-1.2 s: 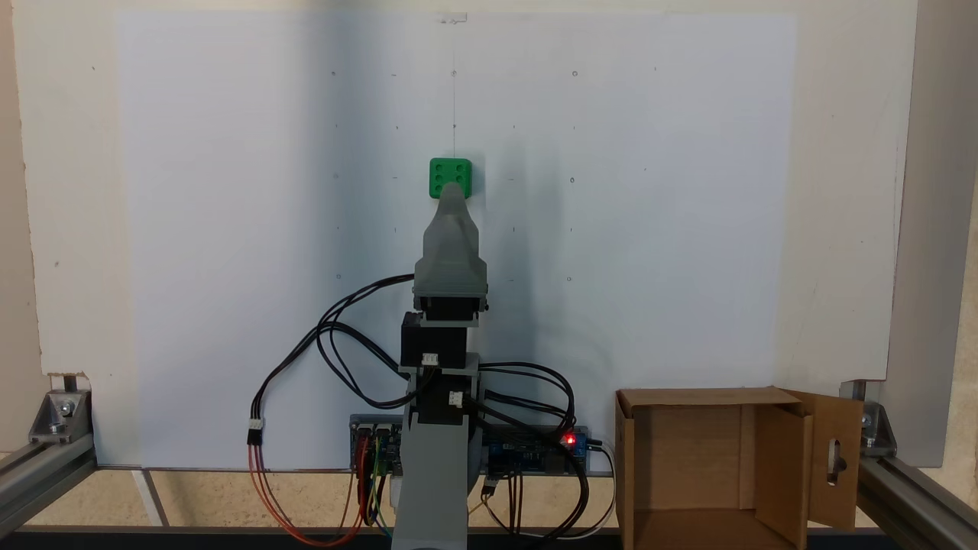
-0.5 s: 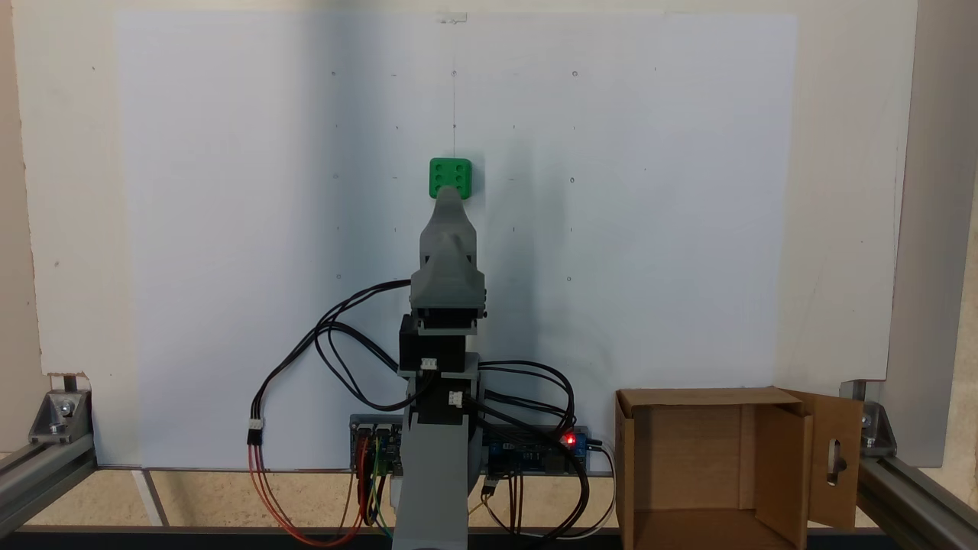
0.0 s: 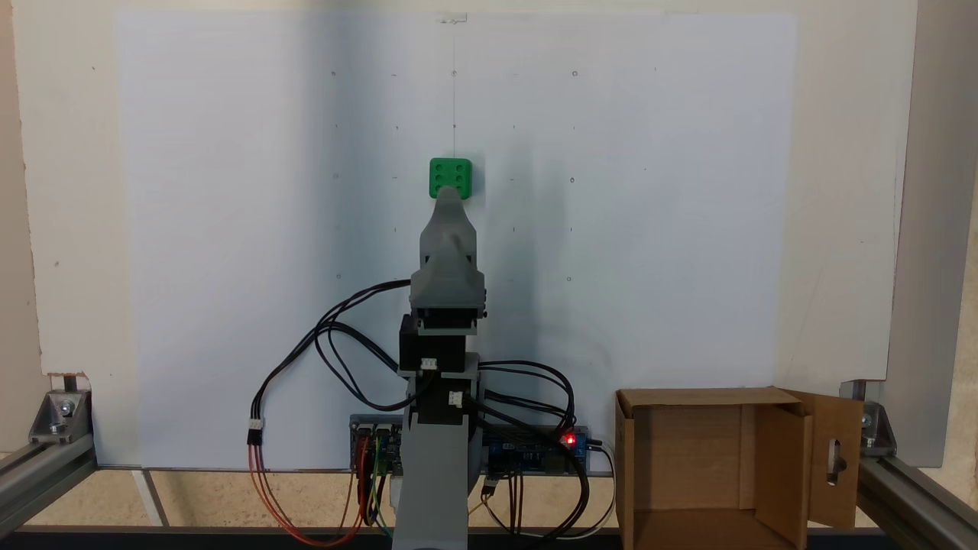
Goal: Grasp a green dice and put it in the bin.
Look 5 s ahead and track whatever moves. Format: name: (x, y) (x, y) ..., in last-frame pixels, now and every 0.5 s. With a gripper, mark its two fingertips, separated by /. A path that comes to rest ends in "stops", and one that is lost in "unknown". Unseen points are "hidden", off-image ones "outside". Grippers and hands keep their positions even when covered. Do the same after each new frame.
gripper: (435, 309)/(436, 250) (426, 309)/(429, 251) (424, 309)/(428, 251) (450, 177)/(454, 167) (419, 126)/(426, 147) (425, 116)/(428, 182) (434, 92)/(435, 157) (435, 89)/(436, 153) (432, 98)/(433, 160) (434, 92)/(434, 153) (435, 84)/(436, 144)

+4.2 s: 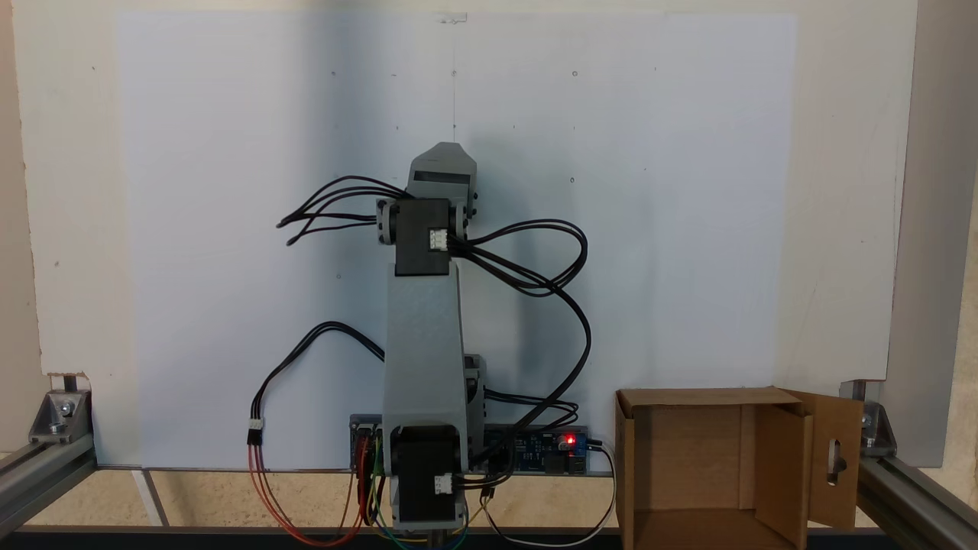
green dice: hidden hidden hidden hidden (532, 235) (634, 318) (695, 474) hidden (712, 492) stops
gripper: (433, 98)/(434, 160) (434, 89)/(435, 149) (435, 88)/(436, 143) (445, 106)/(444, 135) (482, 149)/(476, 172) (706, 290)/(684, 305) (783, 486)/(752, 483) (808, 473)/(752, 470) (857, 404)/(797, 381) (514, 142)/(504, 158) (392, 129)/(402, 143)

